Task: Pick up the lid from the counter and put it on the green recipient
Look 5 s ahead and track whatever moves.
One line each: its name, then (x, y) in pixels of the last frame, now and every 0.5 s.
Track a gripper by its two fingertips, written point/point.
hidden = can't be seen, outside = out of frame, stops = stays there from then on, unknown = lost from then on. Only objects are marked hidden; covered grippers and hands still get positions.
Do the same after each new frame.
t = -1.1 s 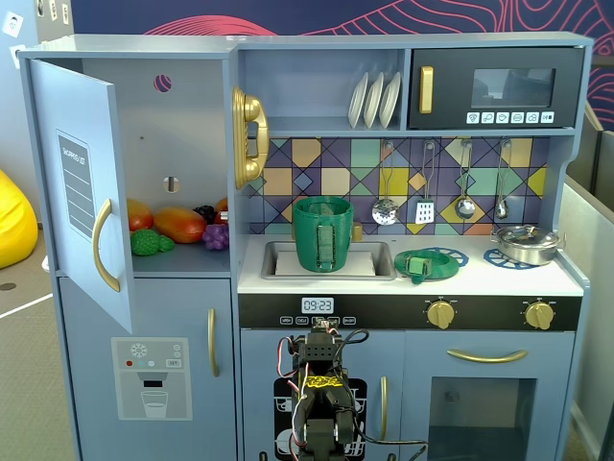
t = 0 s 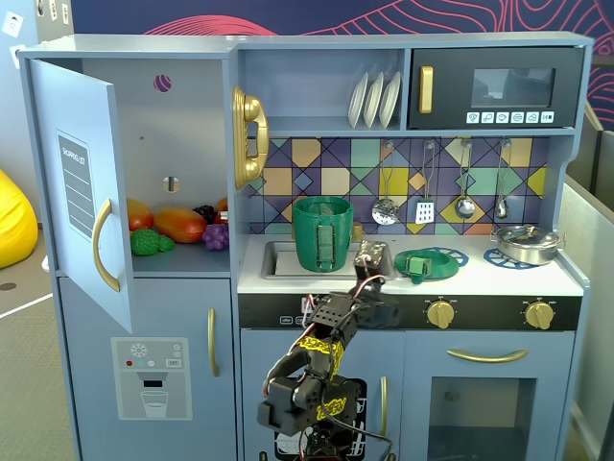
green lid: (426, 265) (426, 265) (426, 265) (426, 265) (426, 265) (425, 265) (425, 241) (390, 220) (347, 200) (322, 192) (323, 200)
black robot gripper: (372, 294)/(388, 297) (390, 280)/(418, 287) (403, 269)/(435, 278) (410, 262)/(440, 268) (411, 263)/(434, 268) (410, 263)/(429, 268) (408, 239)/(427, 244) (377, 219)/(397, 223) (339, 199)/(359, 202) (316, 191)/(337, 193) (317, 197)/(337, 199)

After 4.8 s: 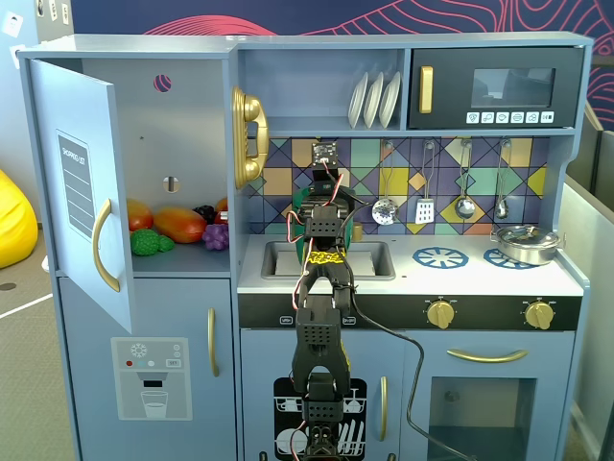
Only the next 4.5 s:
black robot gripper: (318, 196)/(338, 198) (316, 199)/(336, 200) (315, 204)/(336, 203) (316, 203)/(340, 204) (314, 196)/(344, 197) (315, 231)/(342, 233) (322, 302)/(334, 303) (323, 335)/(328, 336) stops

